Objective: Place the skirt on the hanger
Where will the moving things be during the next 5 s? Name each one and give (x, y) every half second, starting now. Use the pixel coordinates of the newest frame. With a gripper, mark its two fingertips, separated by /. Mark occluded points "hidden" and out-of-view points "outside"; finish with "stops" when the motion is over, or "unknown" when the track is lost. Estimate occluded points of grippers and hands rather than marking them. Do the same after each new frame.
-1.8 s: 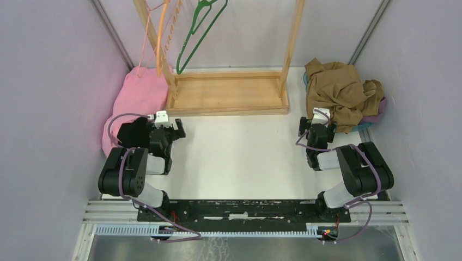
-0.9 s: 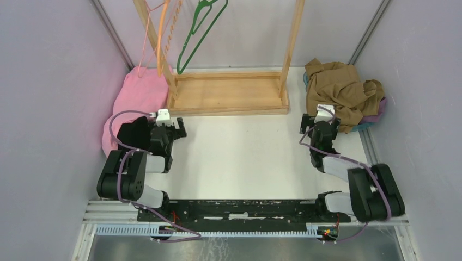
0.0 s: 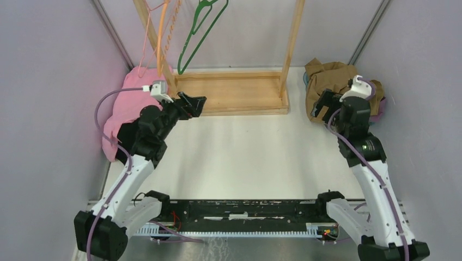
brown skirt: (340, 95) (338, 96) (337, 96) (336, 96) (327, 107) (306, 137) (291, 154) (279, 169) (275, 170) (269, 168) (264, 166)
robot's left gripper: (190, 99)/(205, 97) (220, 123)/(237, 122) (223, 133)/(241, 135) (225, 134)/(243, 138) (223, 133)/(241, 137) (217, 133)/(236, 137) (240, 141)/(256, 152) (241, 142)/(262, 153) (236, 139)/(240, 141) (226, 143)/(226, 143) (222, 148)/(222, 148)
robot's right gripper: (317, 103)/(340, 110) (360, 95)/(377, 109) (355, 98)/(367, 113) (363, 94)/(367, 100) (351, 82)/(351, 82) (314, 96)/(314, 96) (275, 117)/(275, 117) (248, 128)/(248, 128) (241, 132)/(241, 132) (226, 129)/(236, 125) (259, 158)/(268, 153)

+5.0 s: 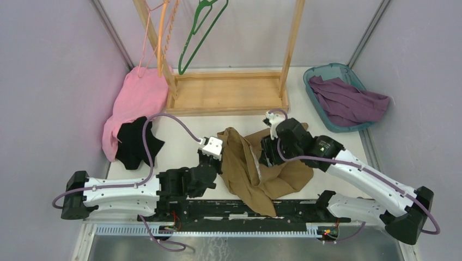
brown skirt: (263, 166) (263, 164) (263, 164) (239, 126) (234, 96) (239, 127) (244, 137) (245, 141) (242, 150) stops
robot's left gripper: (222, 148)/(222, 148) (223, 150)/(223, 150) (221, 149)/(221, 149) (199, 96)/(199, 96) (195, 64)/(195, 64) (202, 116)/(202, 116) (214, 148)/(214, 148) (198, 155)/(214, 155) (196, 152)/(216, 152) (187, 118)/(209, 115) (157, 59)/(183, 51)
robot's right gripper: (260, 160)/(269, 156) (257, 176)/(270, 167) (267, 162)/(267, 162) (279, 93)/(279, 93) (275, 53)/(275, 53) (276, 120)/(276, 120) (282, 152)/(282, 152) (283, 154)/(295, 152) (284, 149)/(297, 148) (290, 142)/(303, 140) (286, 146)/(298, 143)

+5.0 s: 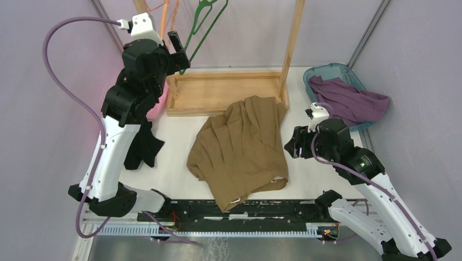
orange wavy hanger: (167, 29) (167, 29) (167, 29) (167, 28) (169, 33) (179, 78) (188, 123) (195, 134) (201, 141) (209, 148) (219, 155)
green hanger: (201, 31) (201, 31) (201, 31) (201, 31) (202, 31) (207, 31) (213, 30) (211, 28) (208, 26) stops
pink wire hanger: (152, 35) (152, 35) (152, 35) (152, 35) (152, 35) (152, 35) (152, 35) (158, 33) (161, 32) (157, 33) (153, 34)
robot's left gripper: (158, 56)/(184, 50) (163, 49)/(189, 46) (141, 41)/(167, 35) (158, 35)/(168, 33) (158, 24)/(160, 23) (144, 55)/(145, 54) (172, 123)/(172, 123) (183, 156)/(184, 156) (183, 145)/(184, 145) (192, 145)/(193, 145) (202, 155)/(202, 155)
robot's right gripper: (285, 146)/(298, 143) (282, 147)/(293, 145) (279, 147)/(290, 145) (279, 149)/(290, 146) (277, 149)/(289, 147) (277, 149)/(289, 146) (270, 156)/(280, 153) (259, 172)/(270, 166) (241, 146)/(251, 140) (229, 132)/(239, 123) (236, 133)/(245, 121)

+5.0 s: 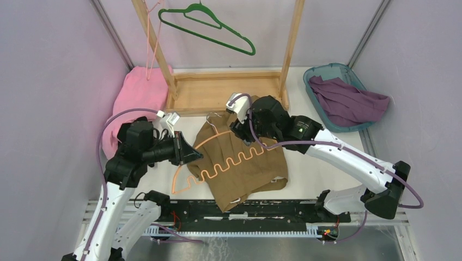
orange wavy hanger: (219, 156) (226, 161) (240, 162) (265, 171) (287, 183) (296, 171) (304, 161) (304, 164) (302, 165) (292, 154) (282, 148)
robot's left gripper: (202, 155)/(203, 155) (207, 156)/(207, 156) (204, 142)/(211, 143) (197, 141)/(205, 142) (226, 164)/(233, 168) (254, 186)/(261, 194) (263, 179)/(272, 187) (262, 174)/(264, 175) (252, 172)/(254, 174) (239, 162)/(251, 169) (244, 145)/(255, 152)
robot's right gripper: (236, 134)/(244, 121) (229, 141)/(232, 133) (246, 147)/(246, 147) (283, 158)/(283, 158) (303, 177)/(304, 177) (316, 161)/(316, 161) (321, 162)/(321, 162) (324, 165)/(324, 165) (321, 169)/(321, 169) (316, 157)/(316, 157) (303, 142)/(303, 142)

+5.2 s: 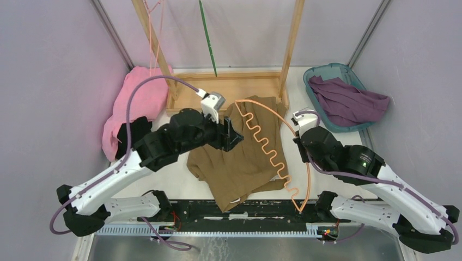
orange wavy hanger: (279, 149) (275, 165) (268, 169) (263, 165) (241, 160) (232, 167) (226, 172) (226, 172) (226, 172) (228, 172) (232, 169)
robot's left gripper: (231, 131)/(244, 138) (230, 126)/(243, 136) (234, 137)/(244, 146) (240, 148)/(245, 154) (232, 136)/(238, 141) (231, 118)/(231, 118) (205, 141)/(216, 143) (194, 142)/(212, 141) (202, 141)/(218, 140) (203, 142)/(219, 141) (206, 135)/(221, 138)
robot's right gripper: (300, 144)/(300, 143) (291, 153)/(291, 153) (284, 154)/(284, 154) (280, 151)/(280, 151) (276, 135)/(289, 123) (303, 125)/(323, 118) (271, 146)/(283, 139) (248, 161)/(256, 156) (243, 163)/(249, 158) (243, 166)/(244, 165) (253, 157)/(254, 156)

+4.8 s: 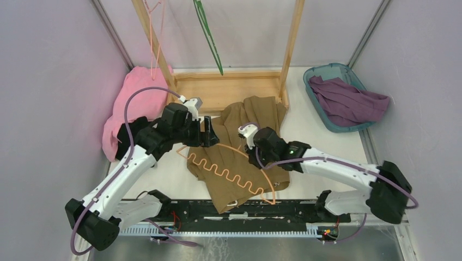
orange wavy hanger: (231, 169) (234, 168) (236, 168) (240, 166) (243, 163) (250, 137) (258, 101) (263, 77) (262, 53) (250, 29) (248, 24)
robot's left gripper: (203, 140)/(219, 141) (213, 135)/(225, 141) (219, 141)/(228, 147) (224, 151)/(228, 154) (229, 153)/(229, 153) (224, 125)/(224, 125) (255, 97)/(256, 97) (243, 82)/(243, 82) (256, 55)/(257, 55) (241, 38)/(241, 38) (254, 37)/(254, 37)
robot's right gripper: (250, 161)/(251, 160) (260, 158)/(260, 157) (260, 156)/(261, 155) (259, 153)/(259, 152) (263, 147)/(264, 146) (265, 133)/(277, 122) (307, 122)/(326, 117) (317, 131)/(336, 126) (307, 139)/(325, 134) (301, 142)/(317, 137) (289, 147)/(304, 142)

